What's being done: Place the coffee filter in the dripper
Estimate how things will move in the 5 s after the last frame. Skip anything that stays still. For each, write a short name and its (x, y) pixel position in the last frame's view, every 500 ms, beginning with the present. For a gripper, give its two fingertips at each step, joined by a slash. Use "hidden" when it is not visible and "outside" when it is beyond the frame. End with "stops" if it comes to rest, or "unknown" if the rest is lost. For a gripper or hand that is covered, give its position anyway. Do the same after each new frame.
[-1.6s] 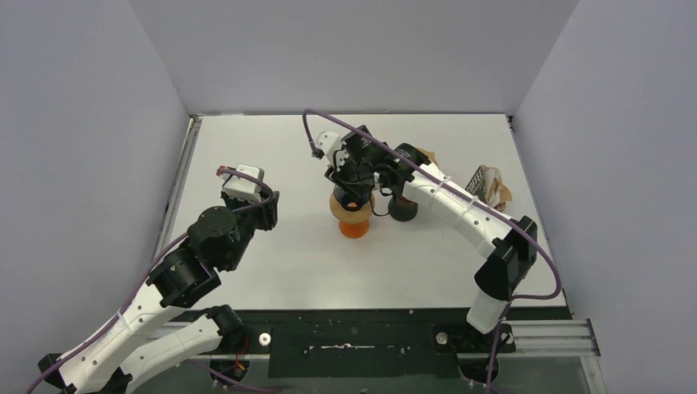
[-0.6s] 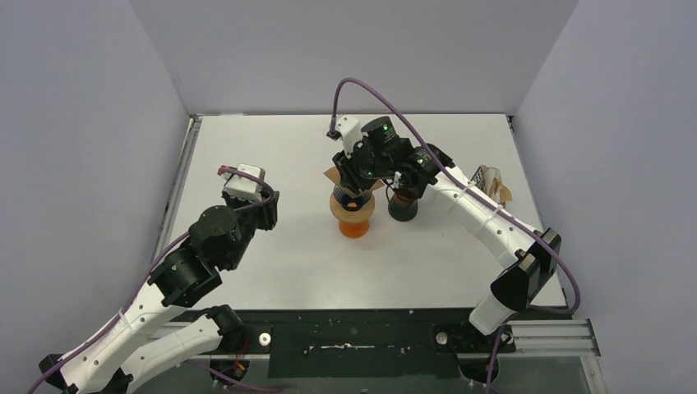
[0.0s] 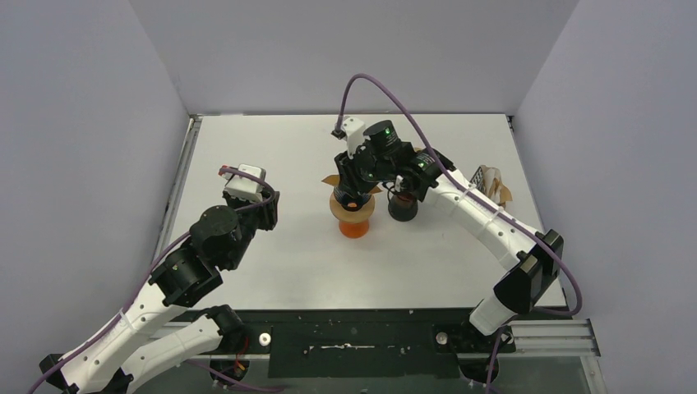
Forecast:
robot's right gripper: (340, 187)/(348, 180) (343, 183)/(348, 179) (349, 181)/(351, 180) (349, 191)/(351, 190) (350, 191)/(352, 189) (351, 196)/(355, 190) (347, 195)/(353, 187) (349, 194)/(351, 192) (350, 194)/(351, 193) (348, 200)/(350, 198) (347, 203)/(351, 199)

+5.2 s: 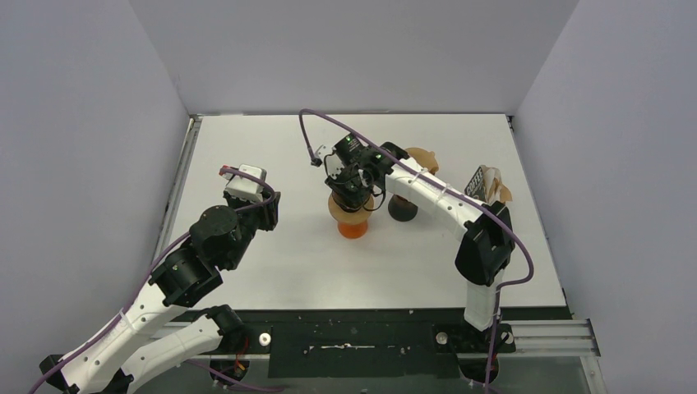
robot's left gripper: (265, 188)/(278, 191) (265, 188)/(278, 191) (265, 188)/(278, 191) (265, 188)/(278, 191) (265, 188)/(279, 191) (267, 188)/(280, 191) (272, 189)/(287, 193) (276, 192)/(292, 195) stops
robot's right gripper: (349, 204)/(352, 200) (349, 206)/(351, 203) (350, 205)/(351, 204) (351, 200)/(352, 199) (350, 194)/(351, 192) (350, 182)/(351, 181) (371, 167)/(374, 165) (412, 176)/(415, 175) (442, 195)/(444, 195) (446, 202)/(447, 202) (438, 197)/(439, 198)

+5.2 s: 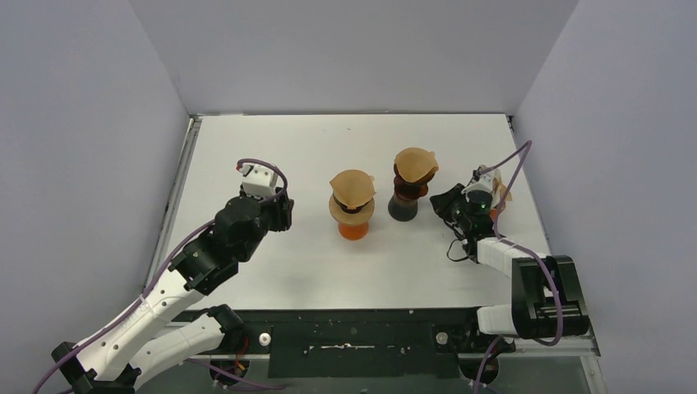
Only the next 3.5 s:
dark carafe with brown dripper and filter: (411, 183) (411, 183) (402, 181) (397, 181) stops
robot's left gripper: (276, 196)/(292, 199) (277, 197)/(293, 200) (277, 197)/(293, 200) (277, 197)/(292, 200) (276, 196)/(292, 199) (275, 196)/(290, 199) (273, 195)/(289, 198) (258, 192)/(295, 199)
robot's right gripper: (433, 198)/(434, 199) (423, 200)/(424, 201) (412, 198)/(413, 198) (402, 196)/(403, 197) (424, 190)/(426, 191) (436, 178)/(455, 184) (439, 177)/(471, 184) (436, 195)/(469, 198)

